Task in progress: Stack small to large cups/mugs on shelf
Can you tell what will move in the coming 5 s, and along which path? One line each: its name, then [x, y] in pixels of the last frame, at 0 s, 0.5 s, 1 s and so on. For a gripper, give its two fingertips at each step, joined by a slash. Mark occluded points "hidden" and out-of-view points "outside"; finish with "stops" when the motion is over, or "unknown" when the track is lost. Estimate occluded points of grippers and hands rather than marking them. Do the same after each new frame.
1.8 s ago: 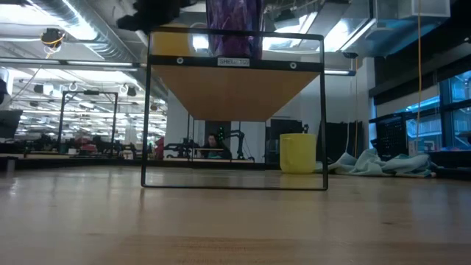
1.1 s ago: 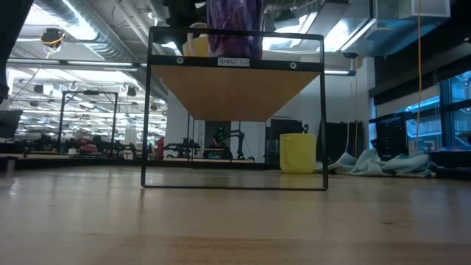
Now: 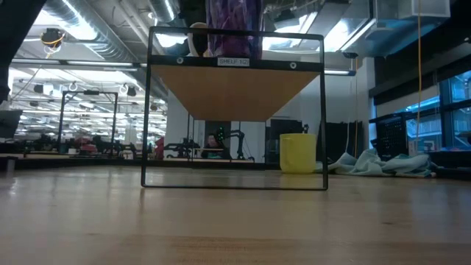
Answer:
left gripper: [204, 60]/[213, 58] [205, 63]/[214, 61] [206, 65]/[215, 63] [208, 67]/[216, 66] [208, 68]/[217, 66] [208, 68]/[217, 67] [208, 68]/[217, 67] [207, 68]/[218, 67] [206, 67]/[220, 66] [205, 66]/[221, 64] [205, 58]/[222, 56]

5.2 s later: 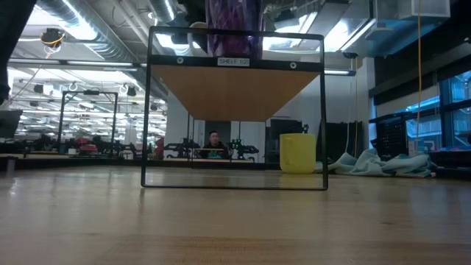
yellow mug: [298, 153] [298, 153] [298, 153] [298, 153] [298, 153] [298, 153] [298, 153] [299, 153] [301, 153] [298, 139] [287, 107]
left gripper: [206, 53]/[222, 52] [205, 38]/[221, 37] outside outside outside outside outside outside outside outside outside
right gripper: outside outside outside [306, 55]/[321, 58] [305, 103]/[320, 108] [305, 132]/[318, 139] [304, 136]/[319, 144] [306, 143]/[318, 149] [311, 146]/[319, 149] [307, 133]/[313, 136] [293, 101]/[300, 104]

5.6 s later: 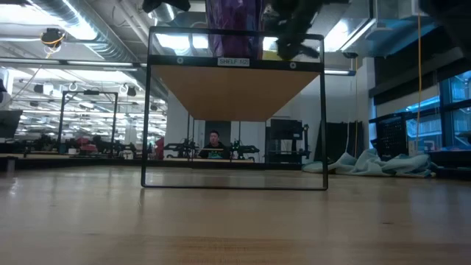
left gripper: outside outside outside outside outside outside [153, 21]/[179, 22] [163, 32]/[187, 32] [164, 33]/[187, 33] [166, 44]/[189, 44] [171, 62]/[193, 62]
right gripper: [277, 63]/[283, 66] [259, 72]/[265, 74] [255, 74]/[261, 76] [254, 75]/[261, 77] [253, 74]/[260, 77] [253, 74]/[260, 77] [250, 75]/[263, 78] stops

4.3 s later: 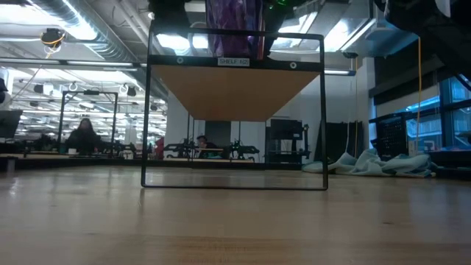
left gripper: [164, 34]/[188, 34] [169, 59]/[191, 59] [174, 67]/[195, 66] [180, 73]/[199, 72] [187, 75]/[204, 73] [192, 76]/[206, 74] [192, 76]/[206, 74] [193, 76]/[206, 74] [193, 76]/[207, 74] [192, 75]/[206, 72] outside
right gripper: [250, 75]/[263, 78] [249, 74]/[263, 77] [246, 70]/[260, 73] [244, 68]/[258, 71] [244, 68]/[258, 71] [244, 68]/[258, 71] [244, 69]/[259, 72] [244, 69]/[259, 72] [244, 69]/[259, 72] [245, 69]/[260, 72] outside

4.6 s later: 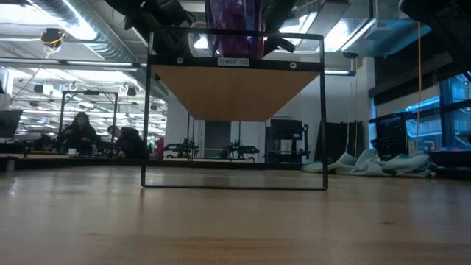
left gripper: [191, 74]/[206, 72] outside outside outside outside outside [6, 29]/[90, 35] [27, 35]/[82, 41] [59, 36]/[66, 36] [55, 34]/[60, 33] [58, 29]/[63, 28]
right gripper: [245, 69]/[260, 72] outside outside outside outside outside [383, 0]/[387, 48] [391, 0]/[390, 49] [390, 0]/[390, 50] [388, 0]/[389, 51] [386, 0]/[387, 53]

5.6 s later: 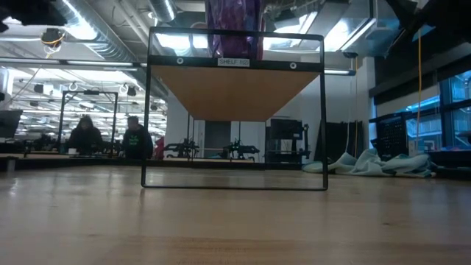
left gripper: [62, 24]/[66, 21] [98, 15]/[103, 12] [119, 54]/[121, 50] [125, 63]/[127, 58] [130, 56]/[131, 50] [126, 39]/[126, 31] [124, 33]/[121, 26] stops
right gripper: [383, 0]/[386, 56] [383, 0]/[386, 56] [383, 0]/[386, 56] [381, 0]/[385, 56] [378, 0]/[385, 56] [372, 0]/[385, 57] stops

